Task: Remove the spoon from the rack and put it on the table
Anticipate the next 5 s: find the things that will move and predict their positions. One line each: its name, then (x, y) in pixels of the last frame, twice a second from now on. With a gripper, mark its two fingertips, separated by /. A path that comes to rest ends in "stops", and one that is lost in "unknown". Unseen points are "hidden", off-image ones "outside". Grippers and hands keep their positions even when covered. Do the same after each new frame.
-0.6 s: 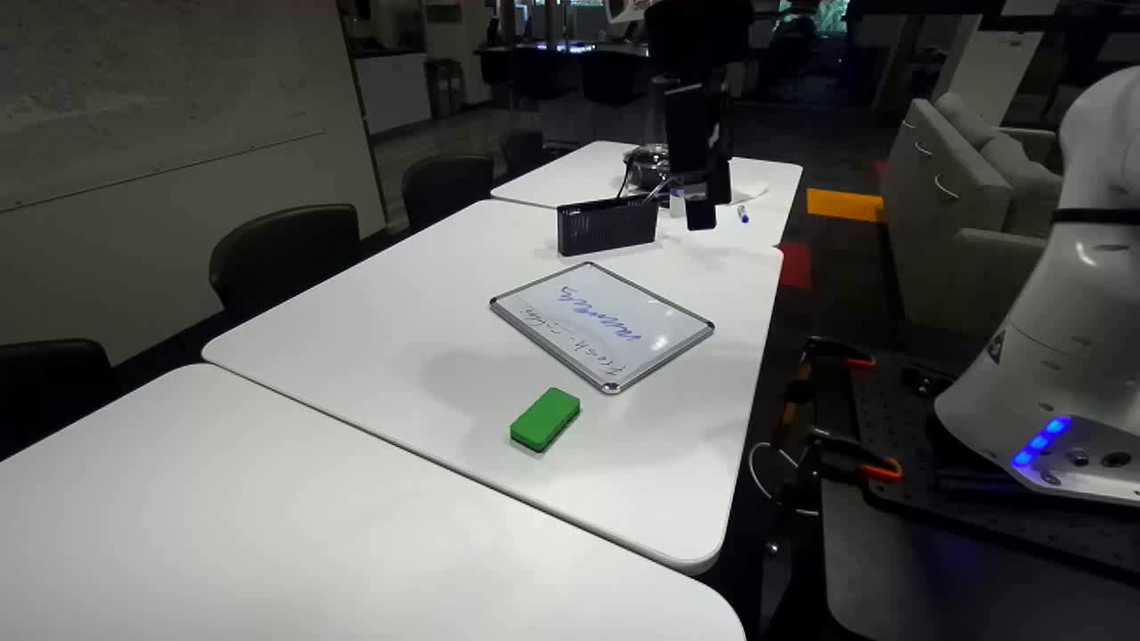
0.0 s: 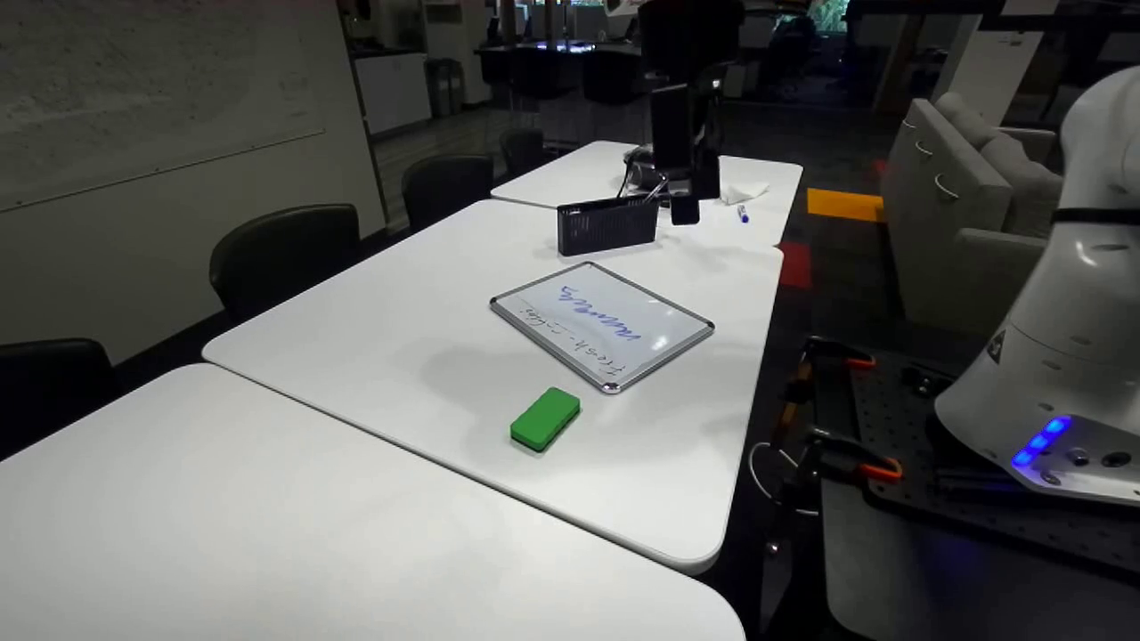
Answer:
gripper: (704, 200)/(685, 222) (652, 168)/(608, 180) (619, 149)/(570, 149) (616, 141)/(566, 139) (632, 152)/(586, 145) (645, 155)/(607, 142) (649, 161)/(615, 146) (654, 163)/(619, 151) (663, 161)/(627, 156) (665, 172)/(629, 171) (655, 176)/(636, 175)

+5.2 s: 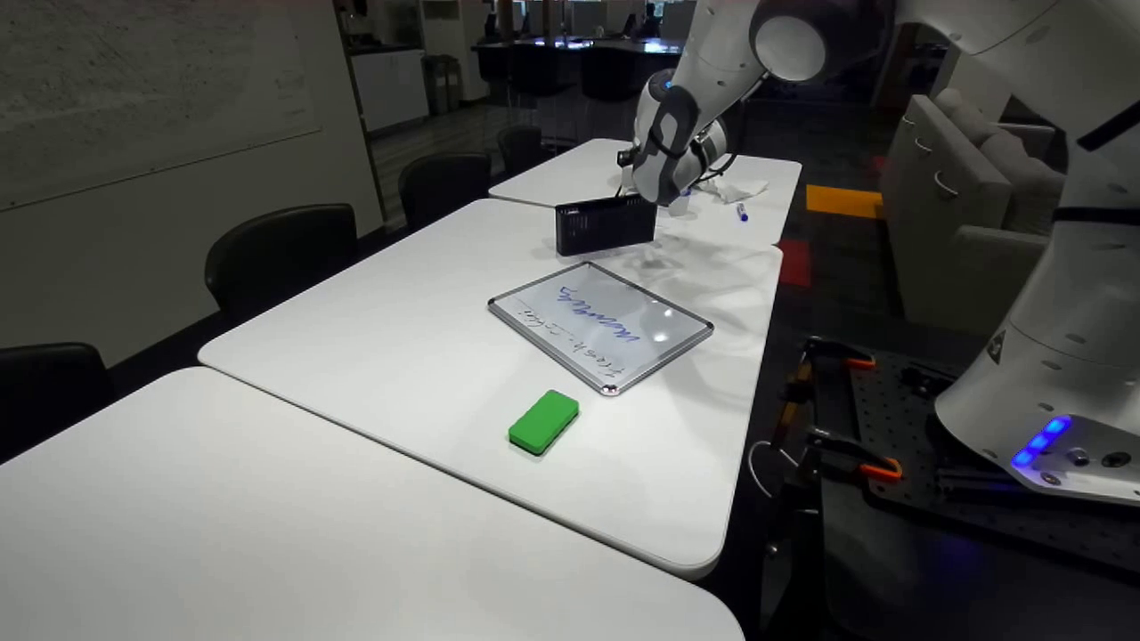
silver spoon: (620, 192) (614, 186) (600, 166) (617, 143) (635, 125) (655, 138) (674, 151) (697, 176) (695, 220) (694, 234) (692, 242)
black serving spoon: (622, 187) (602, 181) (597, 178) (605, 186) (613, 192) stops
gripper: (648, 174)/(638, 174) (634, 166)/(632, 166) (629, 131)/(627, 131) (652, 95)/(649, 95) (678, 86)/(675, 86) (702, 92)/(700, 91) (724, 124)/(722, 122) (738, 162)/(736, 161) (736, 210)/(733, 209) (733, 236)/(730, 235) (732, 212)/(711, 205)

